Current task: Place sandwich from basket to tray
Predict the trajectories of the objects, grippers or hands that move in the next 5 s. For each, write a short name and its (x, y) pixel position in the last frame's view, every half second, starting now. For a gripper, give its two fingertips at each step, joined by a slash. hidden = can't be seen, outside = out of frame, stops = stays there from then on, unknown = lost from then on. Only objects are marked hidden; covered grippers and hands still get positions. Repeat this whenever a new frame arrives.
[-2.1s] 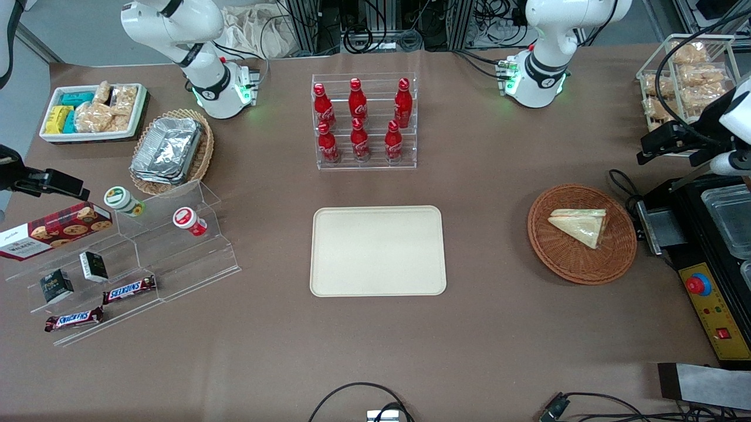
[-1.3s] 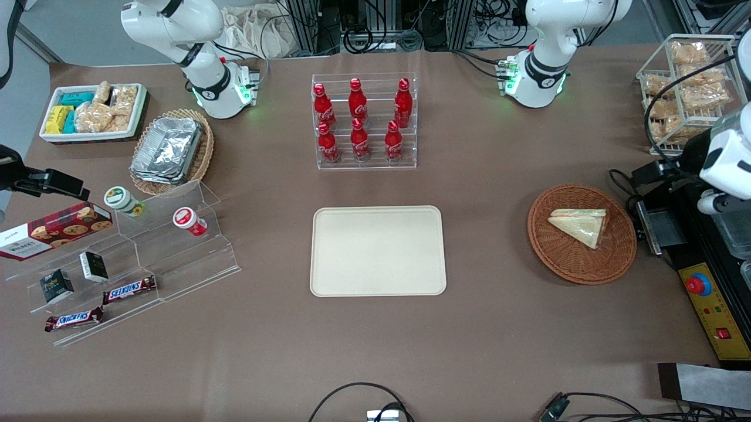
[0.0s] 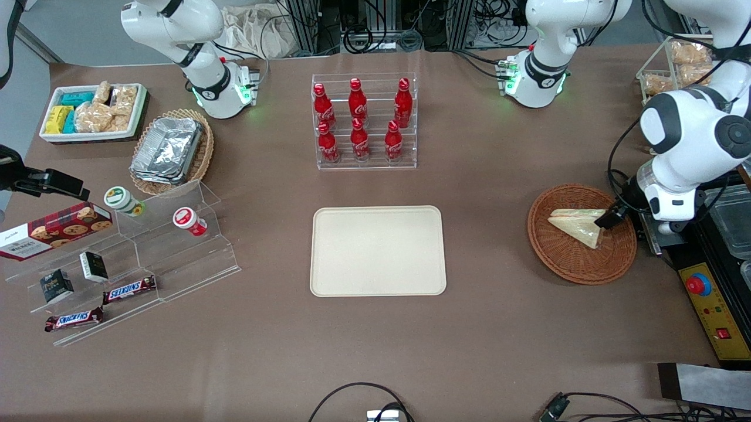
triangular wrapped sandwich: (581, 225) (581, 225) (581, 225) (581, 225) (579, 226) (578, 219) (567, 199) (529, 194) (487, 205) (449, 220) (433, 229)
gripper: (598, 224)/(617, 201) (591, 225)/(607, 203) (589, 231)/(604, 209) (587, 235)/(600, 213) (588, 231)/(594, 222) (591, 224)/(596, 217) (573, 199)/(578, 196) (539, 189)/(545, 188) (488, 195)/(495, 195) (447, 212)/(453, 212) (436, 227)/(443, 227)

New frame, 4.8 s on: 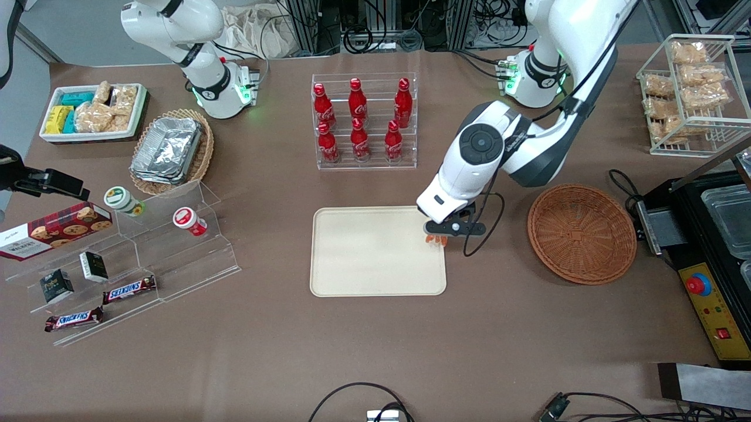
triangular wrapped sandwich: (437, 226) (427, 234) hidden hidden hidden hidden hidden (422, 236) stops
gripper: (436, 220)/(442, 220) (425, 231)/(431, 231) (421, 234)/(427, 234) (418, 236)/(425, 236) (417, 237)/(425, 238) (408, 239)/(436, 240) (408, 245)/(441, 245) (428, 255)/(464, 250) (475, 258)/(513, 247) (520, 256)/(558, 239) (573, 241)/(617, 228)

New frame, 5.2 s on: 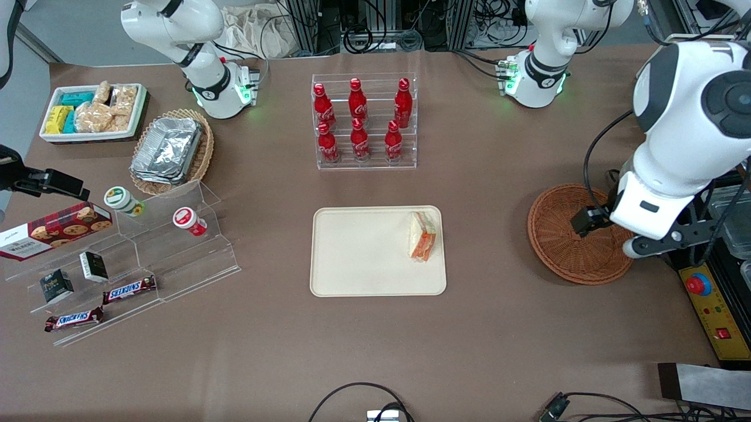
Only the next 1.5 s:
gripper: (583, 232)/(629, 221) (613, 211)/(661, 200) (625, 181)/(675, 172) (633, 152)/(684, 145)

